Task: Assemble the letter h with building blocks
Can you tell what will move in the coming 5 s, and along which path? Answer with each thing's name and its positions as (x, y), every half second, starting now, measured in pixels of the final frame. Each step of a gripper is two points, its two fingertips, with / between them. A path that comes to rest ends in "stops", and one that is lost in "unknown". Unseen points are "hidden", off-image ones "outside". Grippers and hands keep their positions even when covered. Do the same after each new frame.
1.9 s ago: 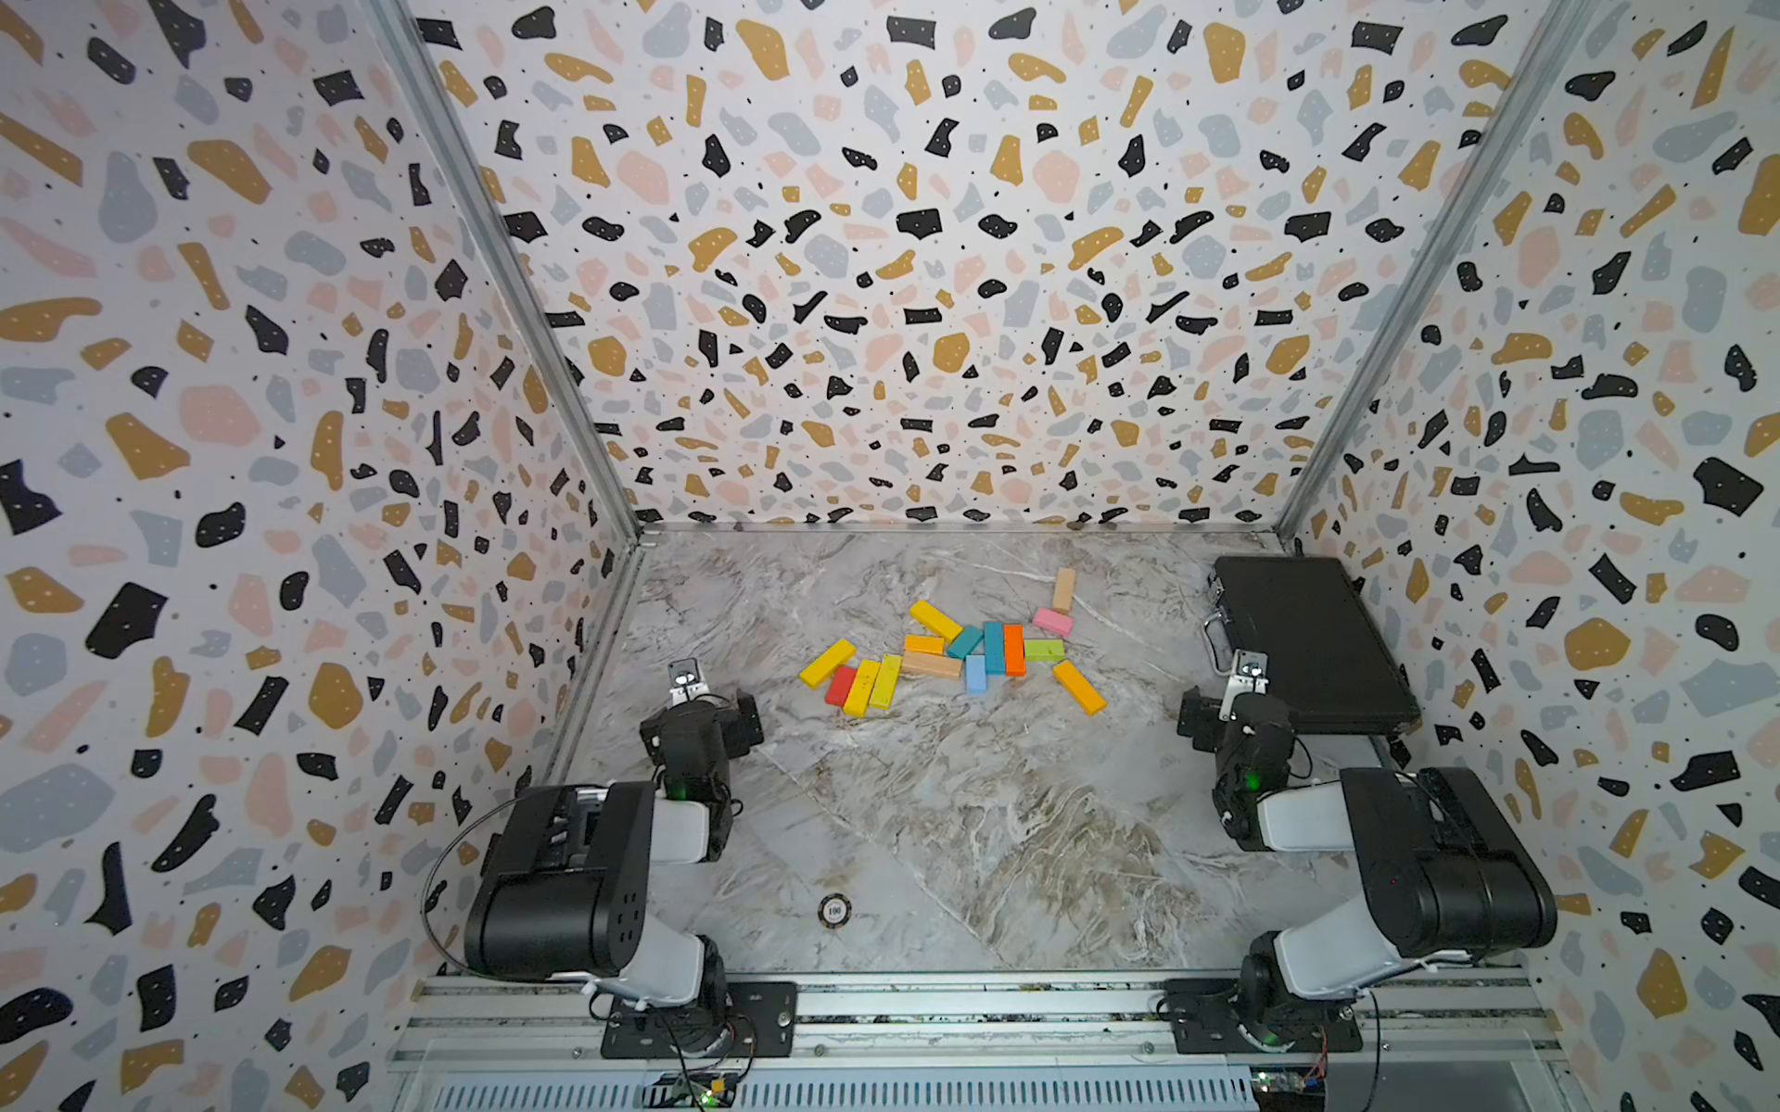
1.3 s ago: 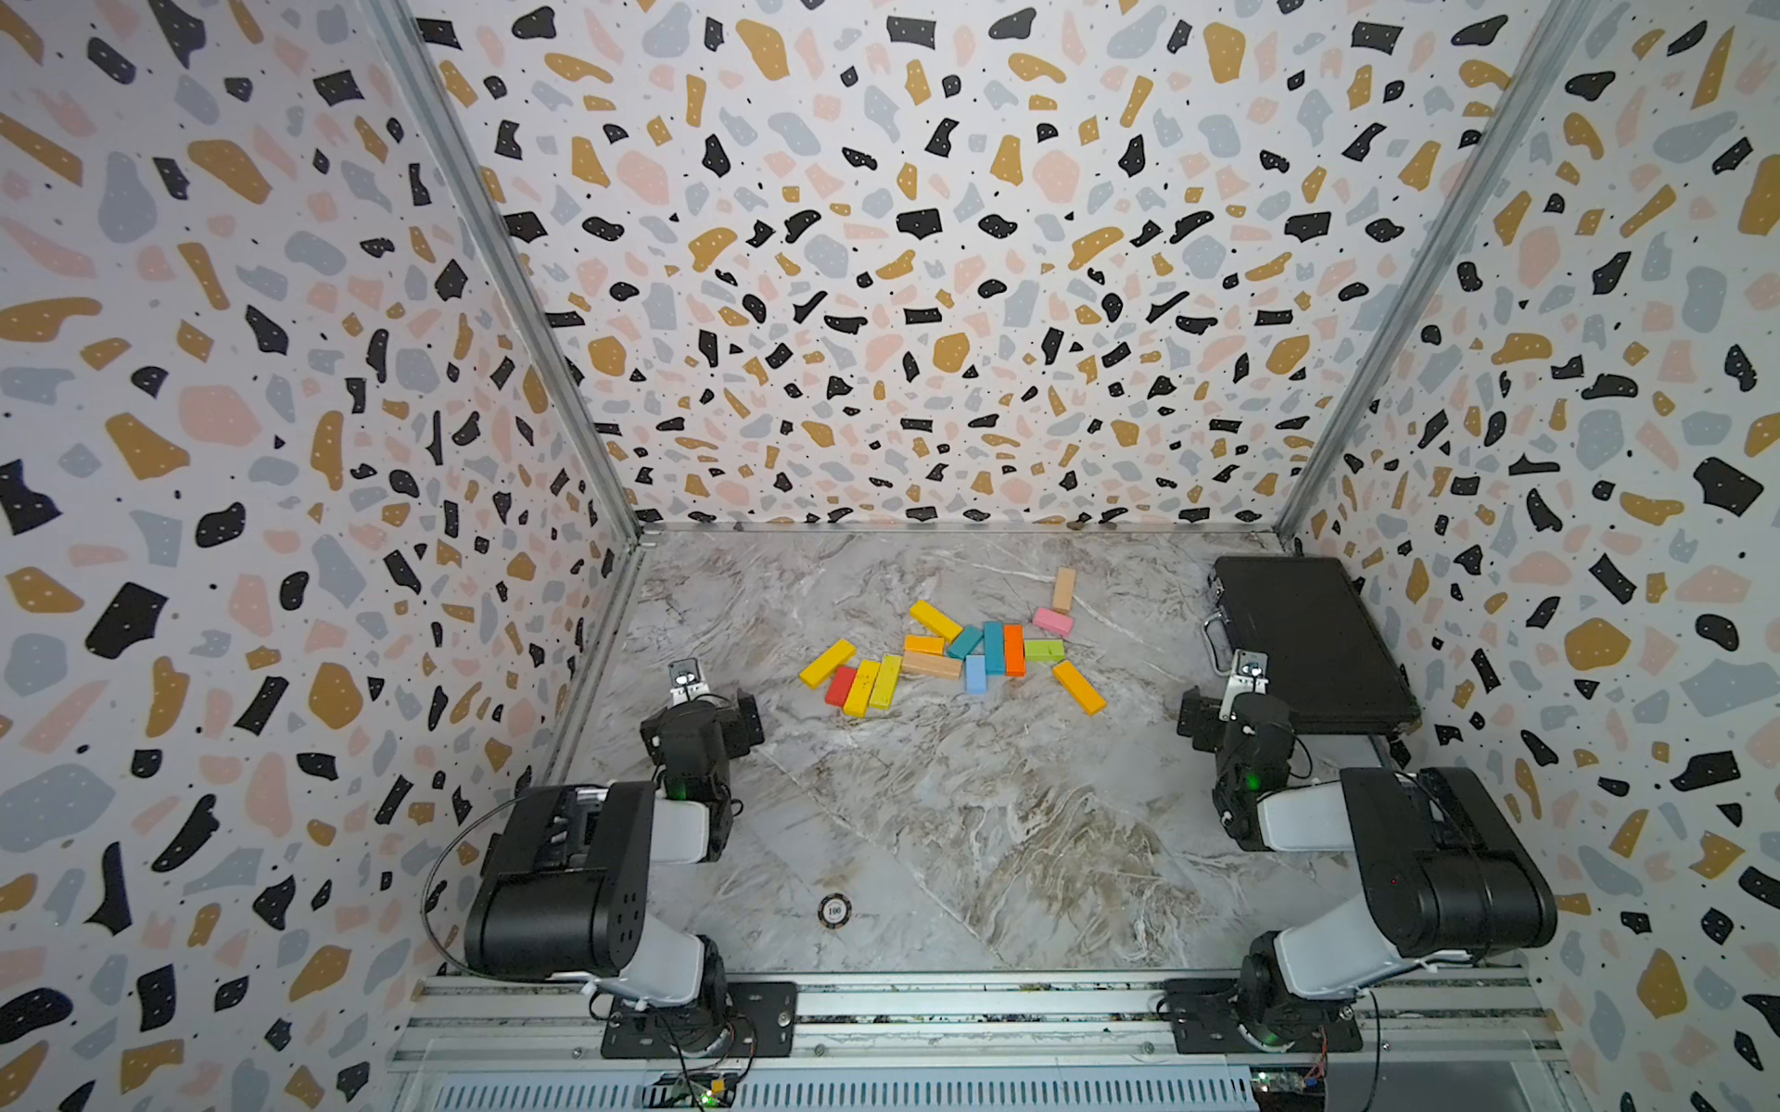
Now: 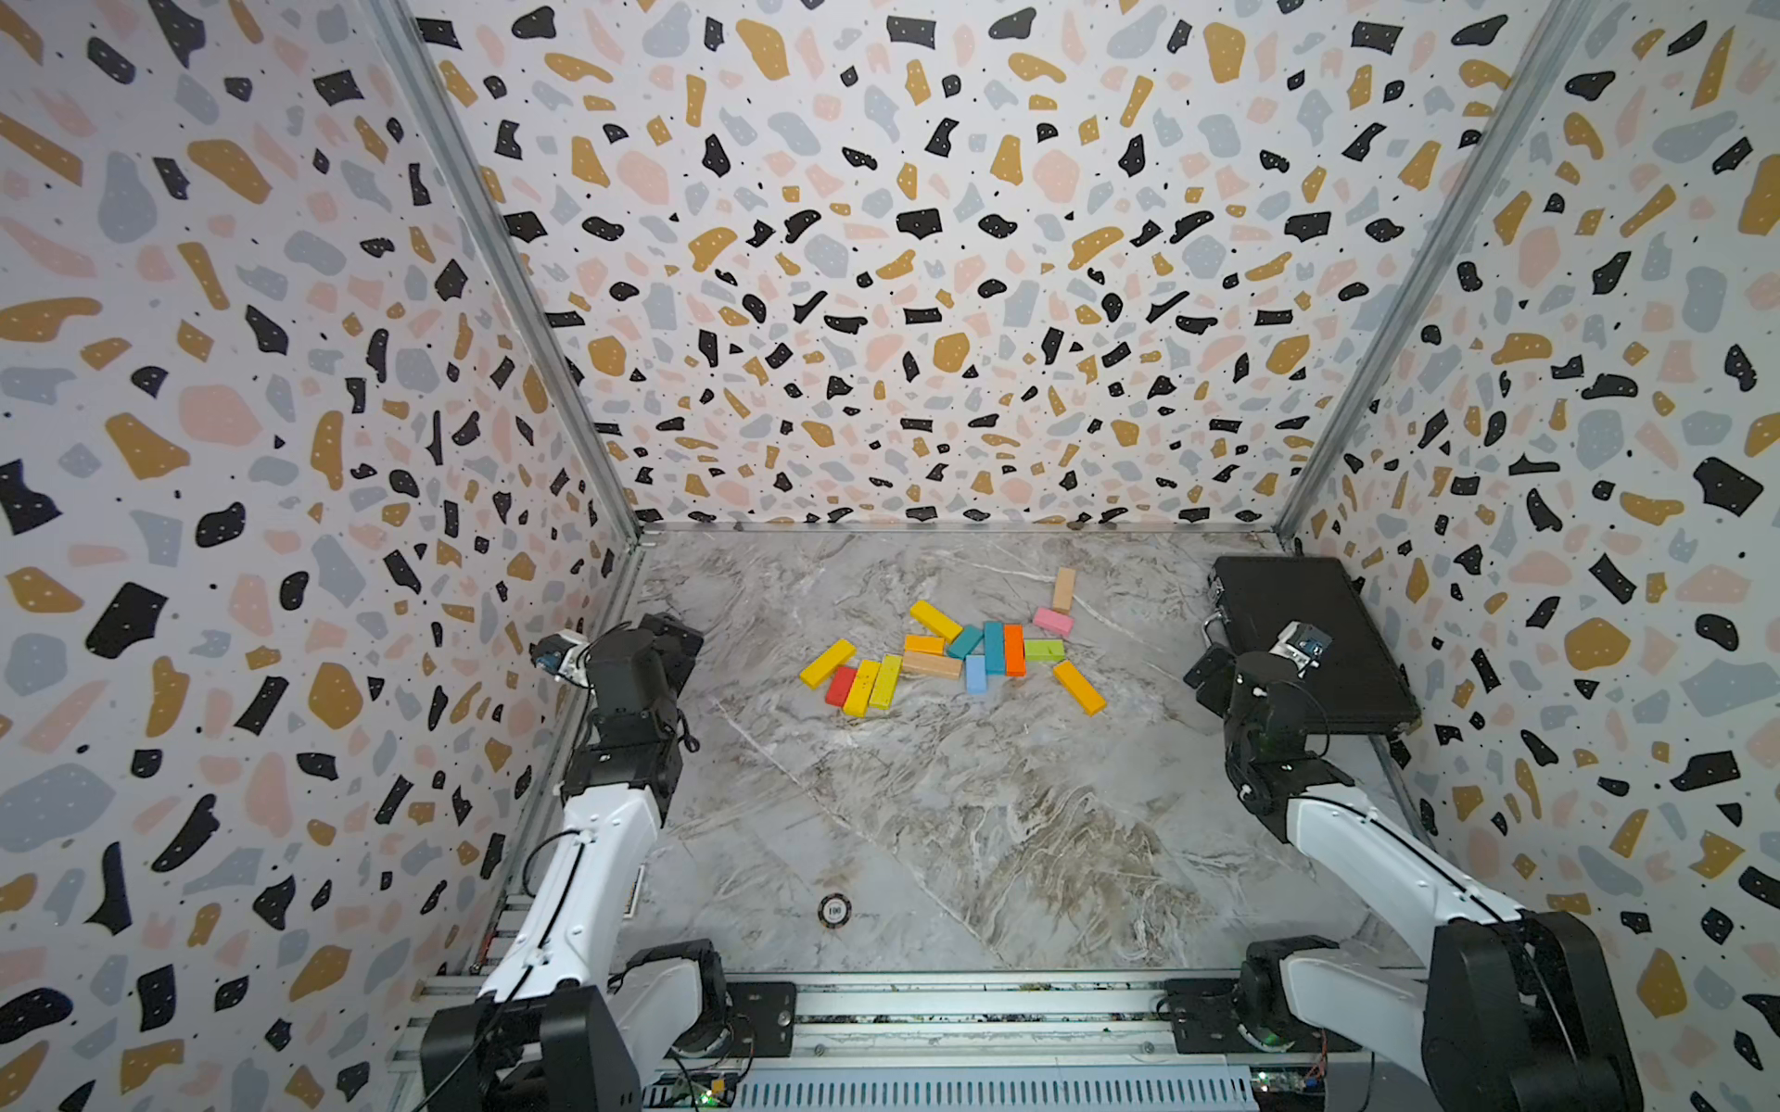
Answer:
long yellow block: (862, 687) (862, 687) (862, 687) hidden hidden hidden hidden hidden hidden hidden (845, 751)
robot's left gripper: (636, 682)/(667, 620) (795, 646)/(854, 618) (818, 742)/(868, 730) (832, 741)/(869, 736) (834, 708)/(868, 707) (847, 703)/(870, 704) (841, 752)/(859, 752) (837, 775)/(855, 775) (822, 776)/(868, 774) (806, 681)/(872, 663) (825, 702)/(875, 673)
robot's right gripper: (1222, 644)/(1278, 686) (1127, 689)/(1182, 721) (1045, 765)/(1102, 774) stops

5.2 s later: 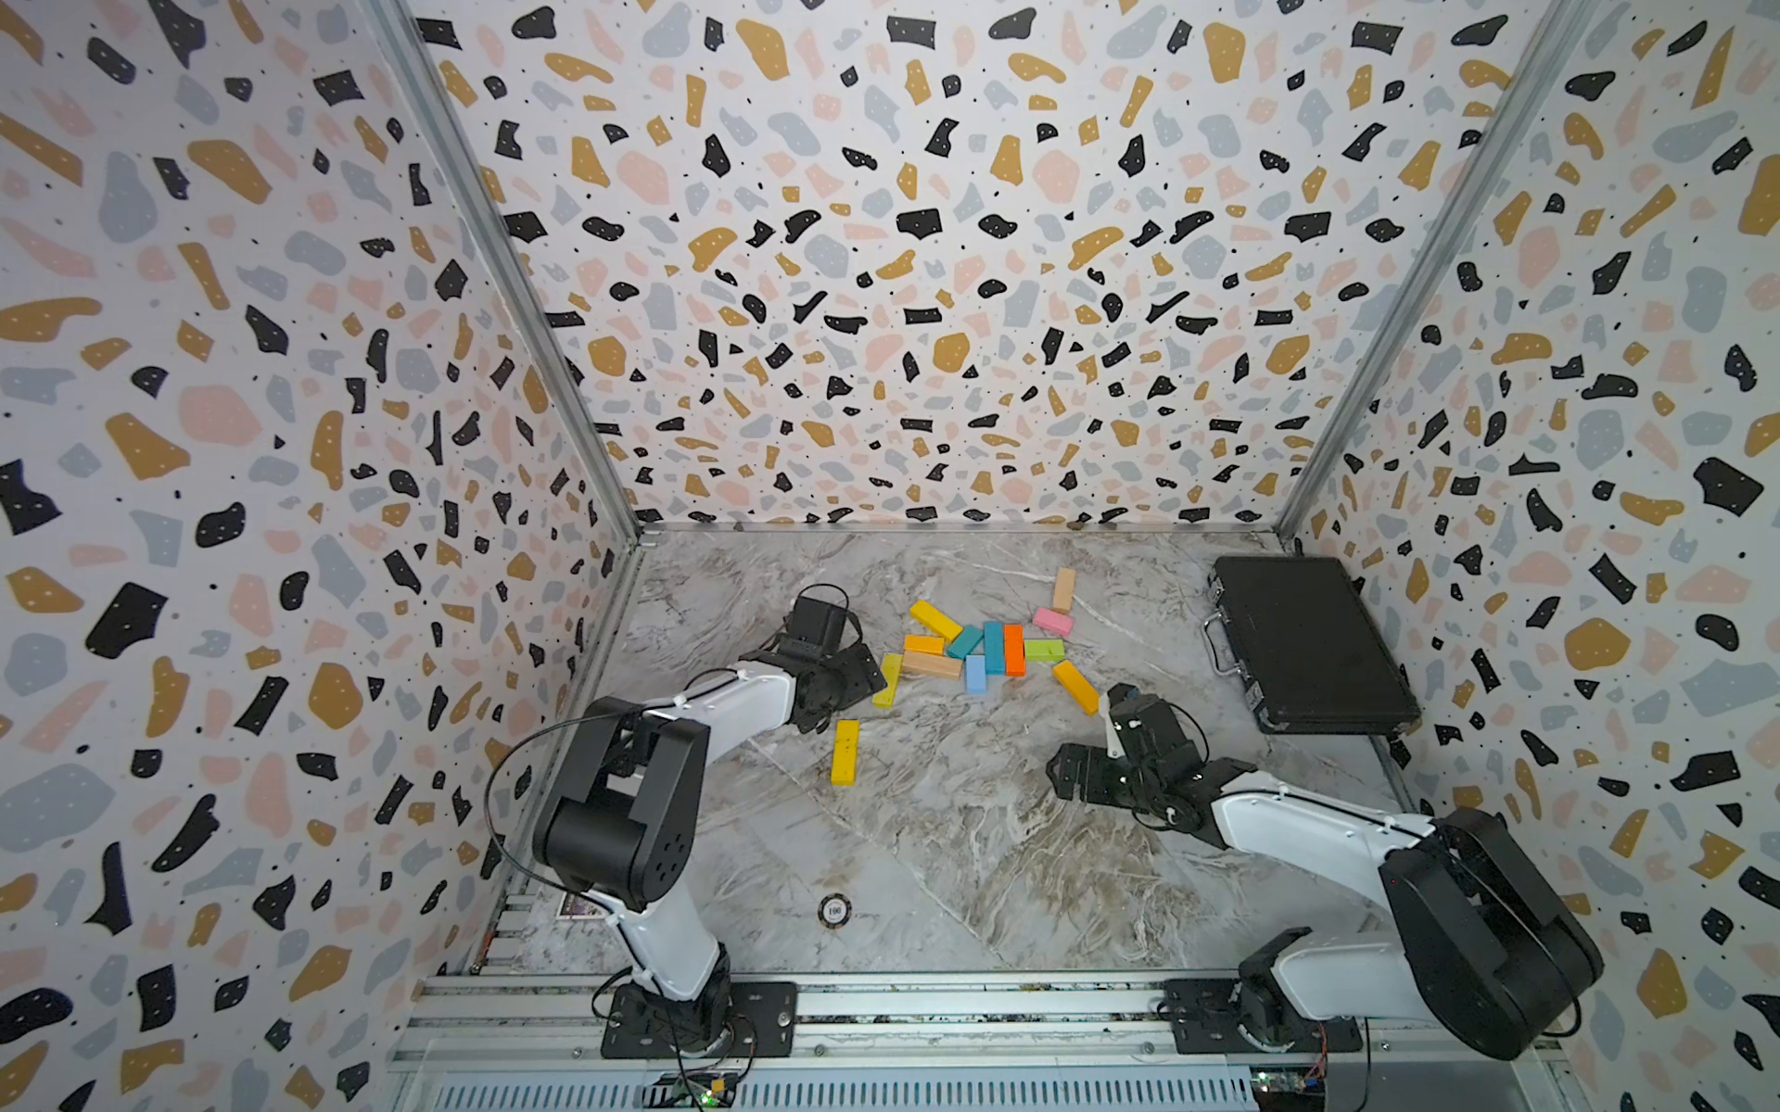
robot's left gripper: (826, 705)/(876, 677) (843, 701)/(889, 672) (858, 690)/(900, 661) (797, 687)/(840, 656) (796, 683)/(849, 667) (799, 670)/(846, 660) (807, 676)/(842, 669) (840, 719)/(880, 716) (844, 811)/(884, 805) stops

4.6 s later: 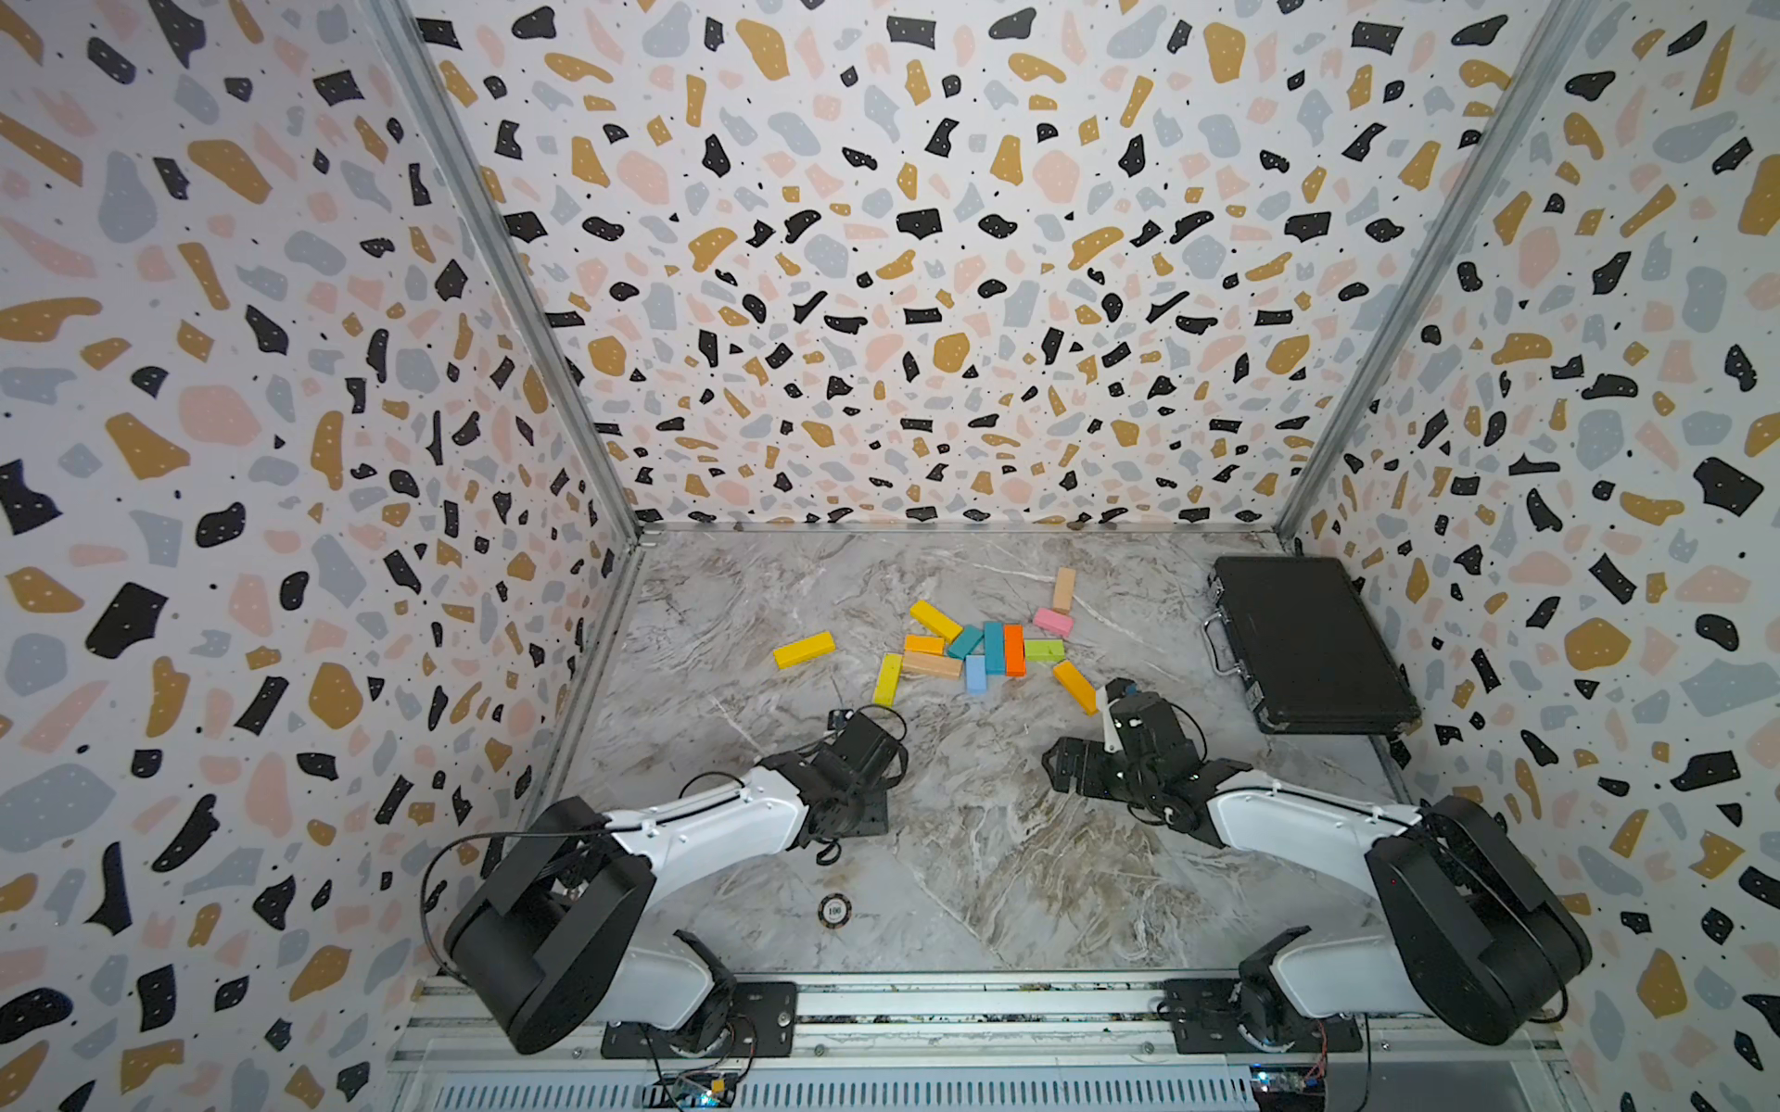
robot's left gripper: (837, 812)/(877, 810) (837, 804)/(876, 806) (834, 800)/(874, 803) (836, 795)/(875, 798) (836, 791)/(875, 795) (831, 792)/(876, 795) (830, 788)/(876, 790) (825, 785)/(875, 788) (834, 741)/(899, 742) (828, 697)/(901, 697) (825, 753)/(895, 757)
robot's right gripper: (1046, 756)/(1102, 769) (1046, 756)/(1102, 769) (1047, 755)/(1102, 769) (1047, 755)/(1102, 769) (1047, 755)/(1102, 769) (1046, 755)/(1101, 769) (1047, 755)/(1102, 769) (1047, 754)/(1101, 769) (1050, 757)/(1104, 772) (1032, 743)/(1077, 756) (1019, 655)/(1053, 660)

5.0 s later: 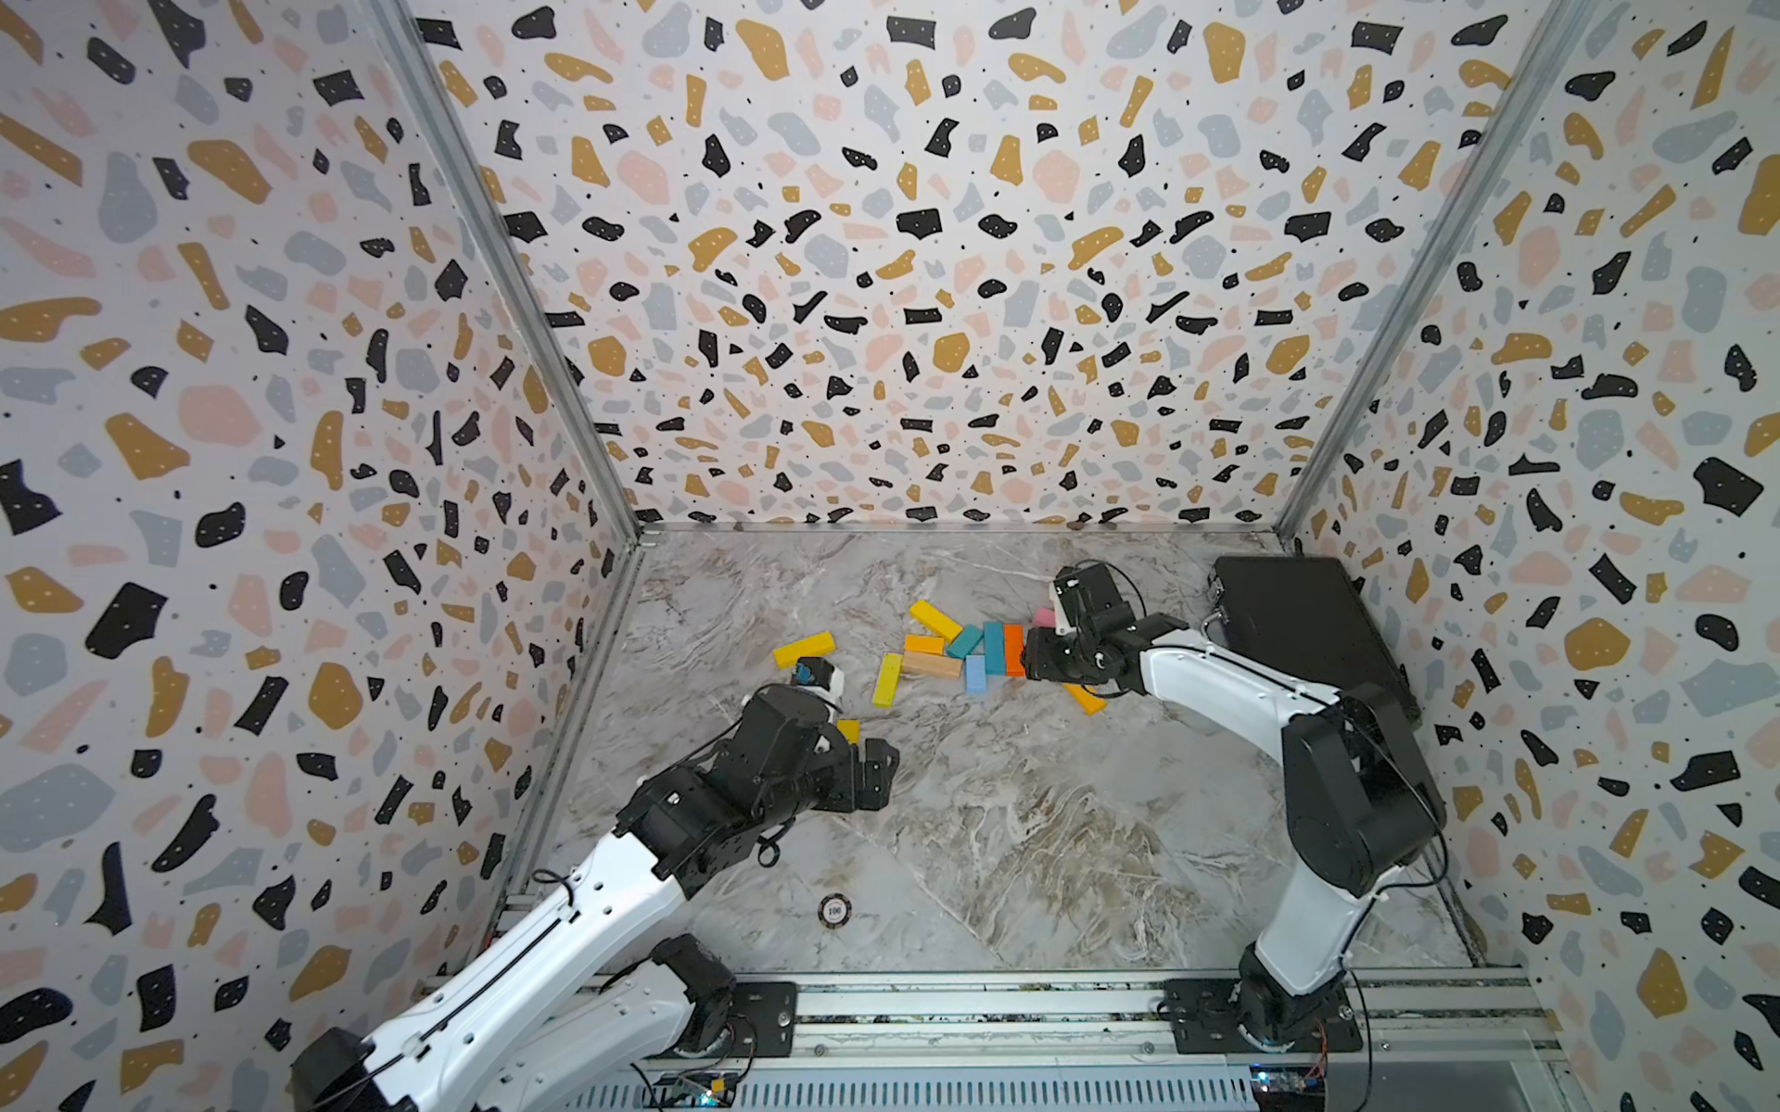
light blue block: (976, 673) hidden hidden (990, 726) (951, 803) (957, 806) (965, 795) hidden hidden hidden hidden
robot's left gripper: (825, 753)/(895, 757) (826, 764)/(894, 768) (824, 765)/(893, 769) (821, 772)/(889, 774) (815, 773)/(884, 773) (817, 778)/(885, 777) (815, 783)/(883, 782) (805, 776)/(873, 777) (799, 783)/(867, 786) (791, 784)/(859, 788) (780, 784)/(849, 789)
robot's right gripper: (1019, 655)/(1053, 660) (963, 691)/(1003, 695) (963, 679)/(990, 680) (981, 735)/(998, 732) (947, 824)/(962, 812) (954, 819)/(981, 800) (970, 795)/(1016, 778) (944, 790)/(997, 783) (928, 795)/(980, 791) (921, 800)/(965, 799) (895, 791)/(938, 795)

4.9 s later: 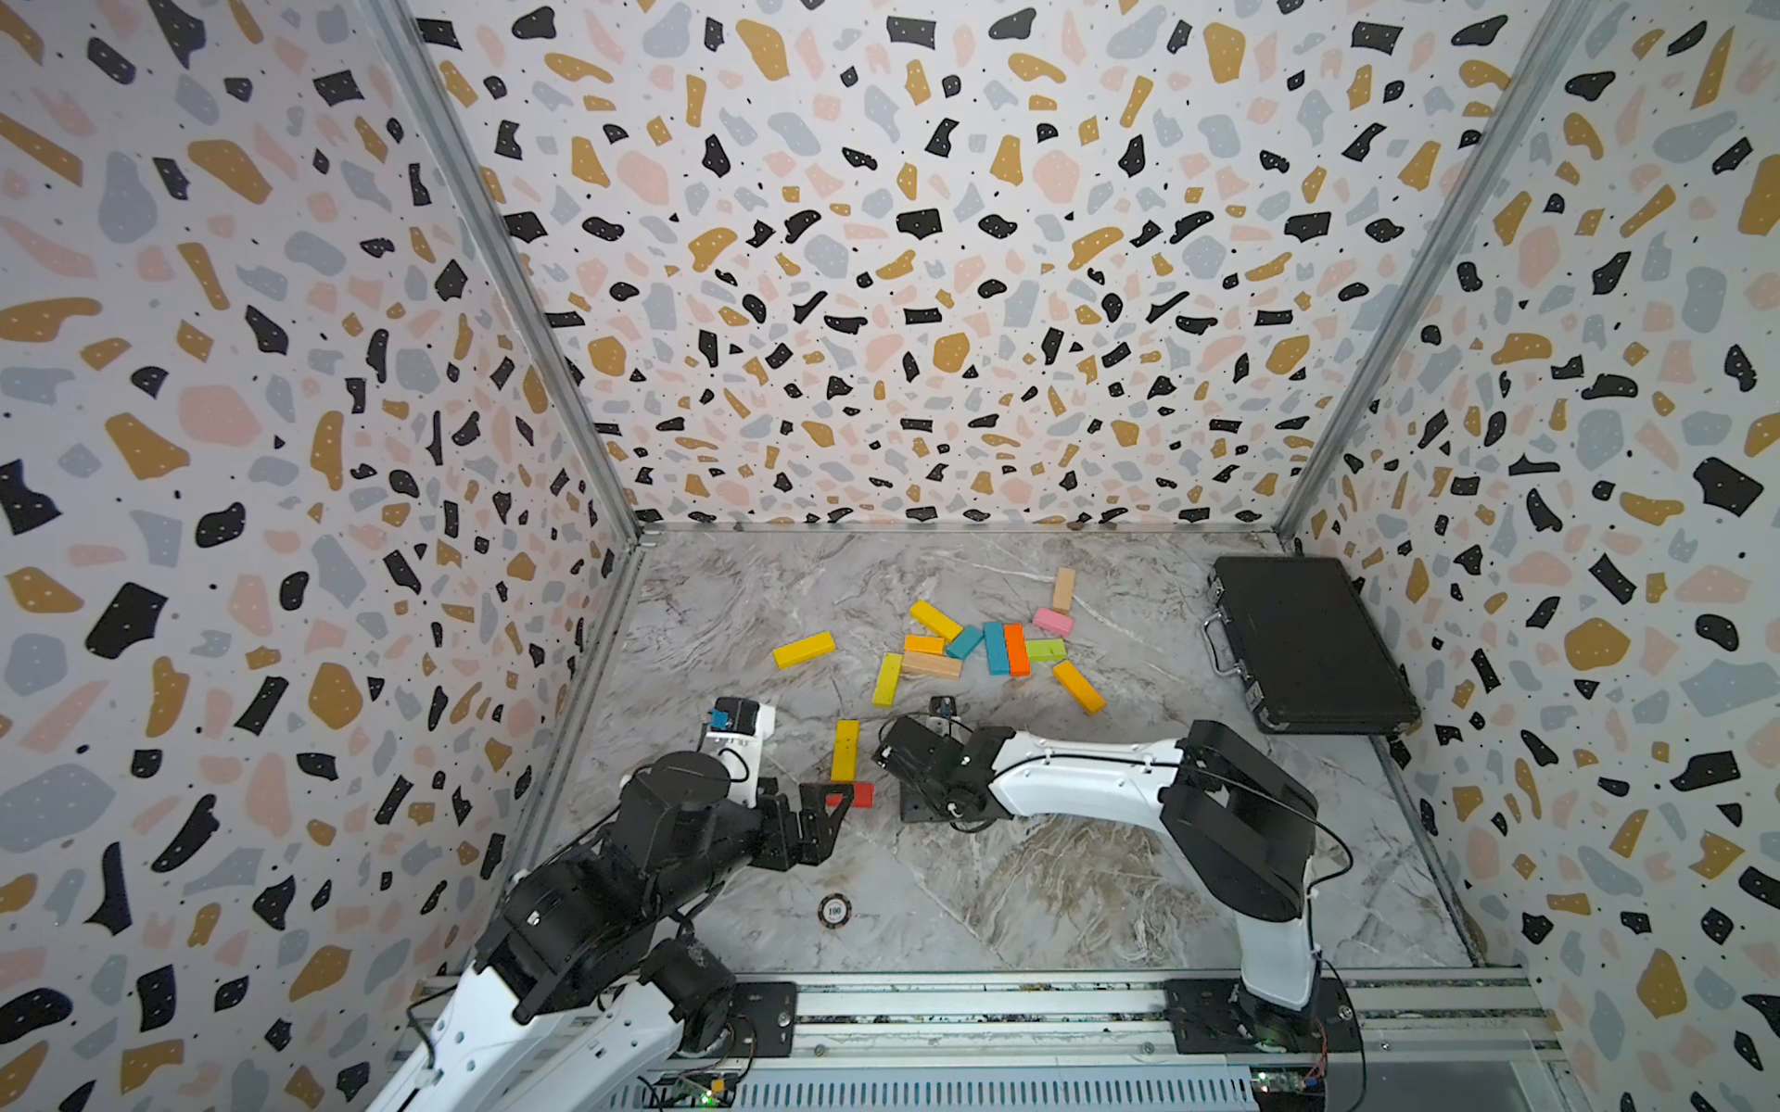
robot's right gripper: (903, 793)/(946, 796) (884, 793)/(926, 797) (875, 795)/(918, 800) (874, 794)/(921, 799) (873, 784)/(926, 790) (888, 789)/(945, 781) (897, 829)/(952, 812) (903, 823)/(956, 807) (894, 815)/(948, 800) stops

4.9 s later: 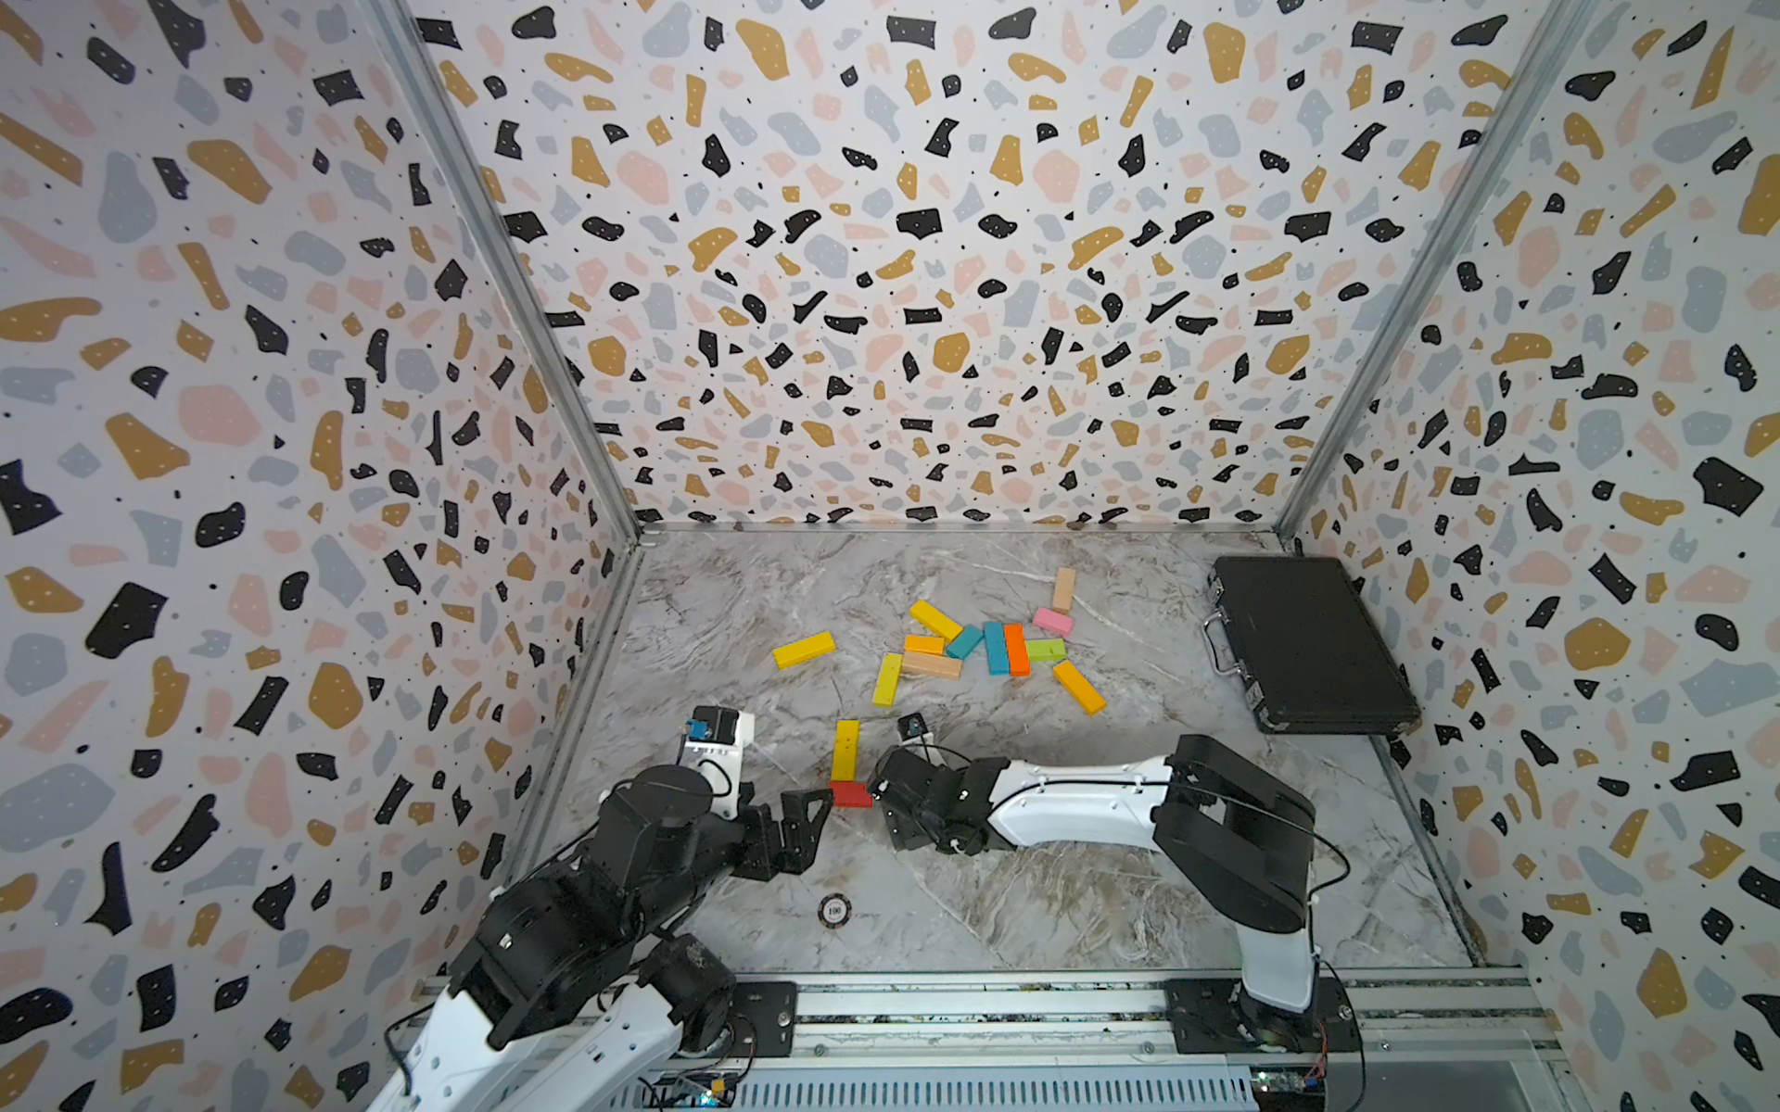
robot's left gripper: (759, 788)/(831, 794) (759, 789)/(831, 795) (757, 790)/(829, 795) (756, 790)/(828, 796) (755, 790)/(827, 795) (754, 789)/(826, 795) (760, 786)/(834, 790) (802, 741)/(874, 739) (853, 690)/(904, 690) (873, 685)/(906, 687) (874, 685)/(893, 687)
robot's right gripper: (890, 808)/(943, 794) (893, 807)/(949, 795) (878, 799)/(927, 801) (872, 800)/(919, 802) (866, 799)/(913, 800) (863, 798)/(910, 801) (927, 747)/(986, 748) (970, 753)/(1030, 749) (969, 798)/(1021, 788) (979, 807)/(1030, 796) (987, 802)/(1039, 790)

